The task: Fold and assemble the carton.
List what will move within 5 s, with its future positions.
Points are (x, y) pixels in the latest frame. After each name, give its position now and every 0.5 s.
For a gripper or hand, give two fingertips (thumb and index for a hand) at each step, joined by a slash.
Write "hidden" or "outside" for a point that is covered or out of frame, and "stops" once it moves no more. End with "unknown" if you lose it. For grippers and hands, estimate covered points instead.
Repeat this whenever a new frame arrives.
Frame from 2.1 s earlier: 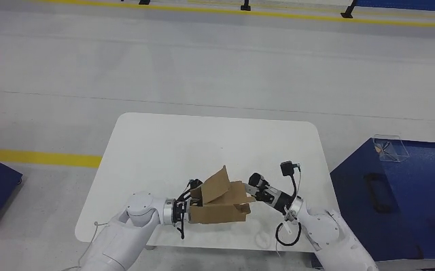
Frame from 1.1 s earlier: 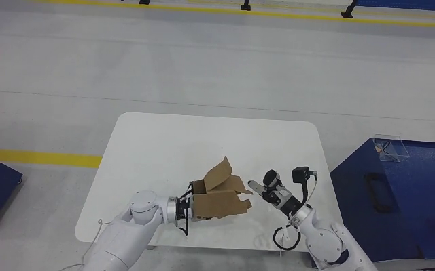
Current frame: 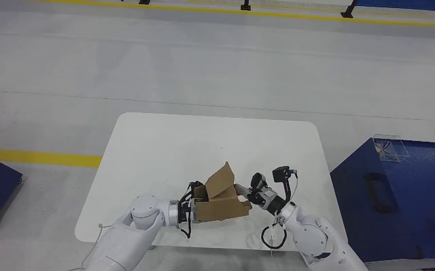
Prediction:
brown cardboard carton: (219, 199) (219, 197) (219, 196) (217, 196) (218, 199) (219, 199) (220, 199) (219, 198) (217, 196) (214, 191) (213, 190)
robot's left gripper: (231, 207)/(231, 207) (230, 205)/(230, 204) (230, 204)/(230, 203) (230, 203)/(230, 203) (230, 205)/(230, 205) (230, 207)/(230, 206) (231, 207)/(231, 207) (231, 205)/(231, 205) (231, 205)/(231, 205) (224, 193)/(224, 193) (228, 197)/(228, 197)
robot's right gripper: (234, 187)/(253, 177) (247, 174)/(271, 170) (238, 176)/(264, 171) (229, 189)/(254, 177) (228, 189)/(252, 175) (231, 189)/(256, 173) (242, 181)/(270, 171) (233, 190)/(259, 177) (232, 188)/(258, 175) (250, 191)/(276, 178) (232, 197)/(258, 181)

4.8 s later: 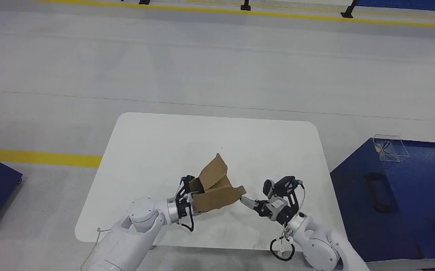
robot's left gripper: (226, 195)/(226, 194) (227, 198)/(227, 198) (229, 199)/(229, 198) (228, 198)/(228, 198) (228, 197)/(228, 197) (230, 202)/(230, 202) stops
robot's right gripper: (240, 200)/(265, 183) (227, 196)/(253, 180) (226, 198)/(252, 182) (256, 182)/(283, 175) (235, 201)/(255, 187) (234, 196)/(253, 182) (233, 192)/(253, 179) (230, 194)/(252, 181) (231, 191)/(253, 179) (228, 193)/(251, 180) (233, 187)/(255, 177)

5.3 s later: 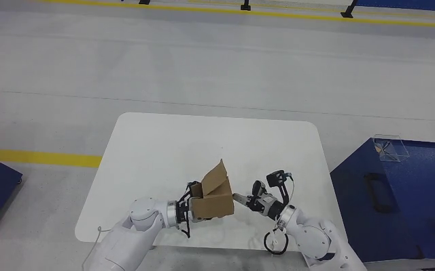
brown cardboard carton: (212, 195) (215, 197) (215, 196) (217, 193) (225, 182) (226, 189) (222, 202) (218, 200) stops
robot's left gripper: (229, 204)/(229, 204) (231, 206)/(231, 205) (232, 204)/(232, 203) (232, 204)/(232, 203) (236, 195)/(236, 195) (248, 196)/(247, 196) (230, 214)/(229, 214) (244, 217)/(224, 200) (260, 216)/(229, 182) (265, 220)/(234, 182) (224, 218)/(211, 179)
robot's right gripper: (233, 196)/(254, 185) (235, 193)/(256, 183) (245, 185)/(262, 180) (289, 162)/(298, 166) (288, 162)/(298, 166) (288, 162)/(298, 166) (288, 162)/(298, 166) (288, 162)/(298, 166) (288, 162)/(298, 166) (288, 162)/(298, 166) (263, 166)/(284, 168)

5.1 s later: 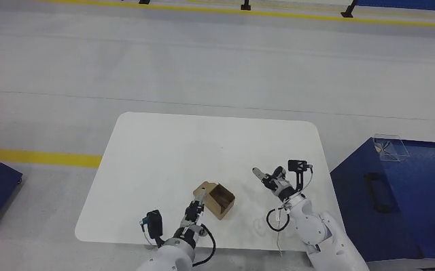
brown cardboard carton: (217, 199) (217, 199) (216, 199) (214, 200) (213, 201) (213, 201) (213, 201) (210, 200) (207, 198) (205, 196) (204, 195)
robot's left gripper: (201, 225)/(203, 188) (201, 241)/(216, 204) (204, 237)/(219, 201) (202, 235)/(215, 198) (196, 237)/(209, 200) (196, 239)/(211, 203) (199, 231)/(211, 194) (205, 209)/(205, 177) stops
robot's right gripper: (253, 169)/(276, 170) (231, 182)/(259, 177) (224, 189)/(252, 180) (221, 192)/(250, 181) (220, 190)/(248, 179) (214, 198)/(243, 184) (220, 185)/(249, 175) (237, 207)/(260, 190) (228, 209)/(253, 193) (221, 195)/(248, 180) (223, 173)/(252, 164)

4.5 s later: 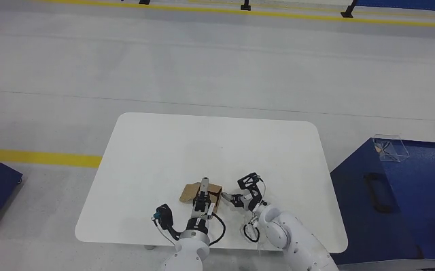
robot's left gripper: (205, 209)/(205, 178) (205, 209)/(205, 178) (205, 209)/(205, 178) (205, 209)/(205, 178) (205, 209)/(205, 178) (209, 209)/(207, 178) (197, 207)/(186, 184) (194, 208)/(182, 187) (191, 204)/(178, 185) (188, 200)/(174, 183) (183, 192)/(163, 180)
robot's right gripper: (221, 195)/(248, 180) (223, 173)/(252, 164) (224, 171)/(253, 162) (218, 174)/(249, 160) (212, 186)/(241, 168) (211, 187)/(240, 169) (210, 188)/(239, 169) (210, 190)/(239, 170) (208, 192)/(237, 172) (207, 194)/(236, 173) (207, 196)/(235, 174)

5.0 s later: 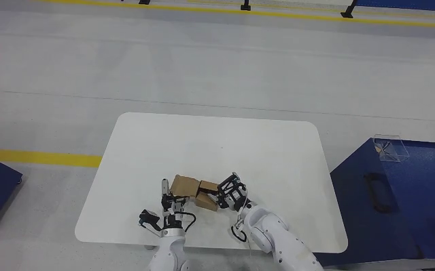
brown cardboard carton: (200, 192) (207, 194) (212, 195) (215, 196) stops
robot's left gripper: (183, 192)/(163, 180) (190, 189)/(171, 177) (199, 189)/(182, 174) (205, 191)/(187, 178) (206, 192)/(190, 176) (200, 199)/(187, 180) (193, 195)/(184, 172) (194, 208)/(205, 187) (205, 206)/(212, 190) stops
robot's right gripper: (207, 196)/(235, 174) (209, 195)/(238, 173) (236, 188)/(268, 171) (223, 190)/(252, 172) (226, 185)/(256, 170) (229, 181)/(260, 168) (230, 180)/(262, 168) (228, 177)/(259, 166) (223, 177)/(255, 165) (221, 180)/(252, 167) (219, 181)/(249, 168)

